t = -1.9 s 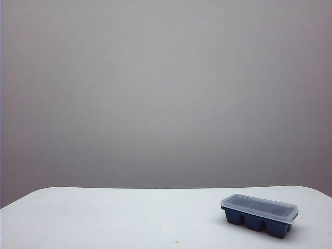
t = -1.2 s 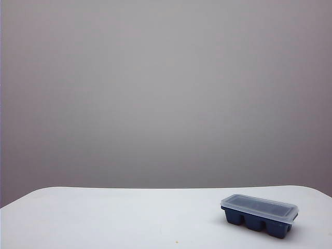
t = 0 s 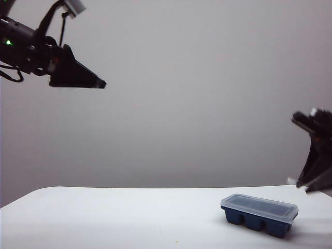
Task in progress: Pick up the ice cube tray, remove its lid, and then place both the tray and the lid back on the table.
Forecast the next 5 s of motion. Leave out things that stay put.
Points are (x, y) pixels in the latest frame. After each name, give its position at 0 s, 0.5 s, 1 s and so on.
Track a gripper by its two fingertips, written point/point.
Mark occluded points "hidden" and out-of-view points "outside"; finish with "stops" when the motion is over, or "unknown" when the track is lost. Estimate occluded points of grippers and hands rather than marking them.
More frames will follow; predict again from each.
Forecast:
dark blue ice cube tray: (258, 217) (257, 217) (249, 214) (219, 167) (182, 94) (150, 77) (136, 72) (134, 71) (137, 75) (134, 82) (134, 81)
translucent plastic lid: (259, 207) (258, 207) (249, 205) (220, 159) (184, 86) (153, 68) (138, 62) (136, 61) (139, 66) (137, 73) (137, 71)
robot's left gripper: (101, 83)/(103, 84) (114, 85)/(115, 91) (114, 87)/(117, 92) (113, 85)/(119, 96) (122, 76)/(122, 82) (131, 75)/(128, 75) (132, 74)/(131, 76) (132, 75)/(131, 75) (135, 75)/(134, 76) (129, 84)/(132, 88) (130, 82)/(132, 85)
robot's right gripper: (301, 184)/(305, 187) (287, 214)/(301, 227) (280, 212)/(281, 213) (254, 169)/(256, 172) (206, 91)/(207, 94) (178, 82)/(178, 85) (174, 76)/(174, 80) (170, 76)/(170, 80) (186, 76)/(189, 96) (181, 70)/(183, 90) (178, 74)/(181, 94)

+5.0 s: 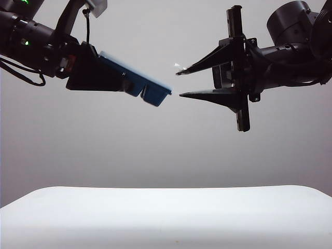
dark blue ice cube tray: (134, 81) (136, 80) (135, 80) (135, 81) (135, 93) (124, 104) (104, 110) (97, 149) (88, 175) (73, 201) (54, 225)
translucent plastic lid: (137, 72) (139, 70) (138, 70) (137, 68) (134, 61) (177, 85) (218, 139) (231, 205) (235, 215) (235, 219) (235, 218)
robot's left gripper: (130, 82)/(132, 86) (131, 81)/(133, 84) (131, 82)/(133, 85) (131, 82)/(133, 85) (126, 94)/(129, 98) (122, 102)/(124, 106) (101, 116)/(101, 120) (95, 153)/(93, 155) (84, 186)/(83, 191) (67, 206)/(71, 216) (51, 217)/(58, 227)
robot's right gripper: (178, 73)/(181, 93) (179, 84)/(182, 100) (179, 90)/(179, 93) (178, 85)/(178, 86) (176, 72)/(176, 73) (203, 72)/(203, 73) (246, 110)/(247, 110) (260, 173)/(261, 174) (266, 195)/(270, 199) (265, 191)/(275, 204) (262, 189)/(273, 202)

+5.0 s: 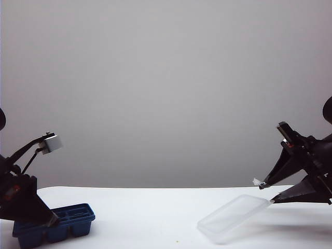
translucent plastic lid: (234, 218) (234, 218) (275, 218) (278, 233) stops
robot's left gripper: (50, 217)/(58, 227) (47, 173)/(60, 177) (40, 95)/(58, 100) (37, 87)/(56, 89) (35, 77)/(55, 72) outside outside outside outside stops
robot's right gripper: (262, 189)/(273, 202) (261, 186)/(271, 199) (288, 178)/(318, 201) (276, 201)/(317, 198) (273, 167)/(314, 164) (289, 55)/(298, 58) outside outside outside outside outside

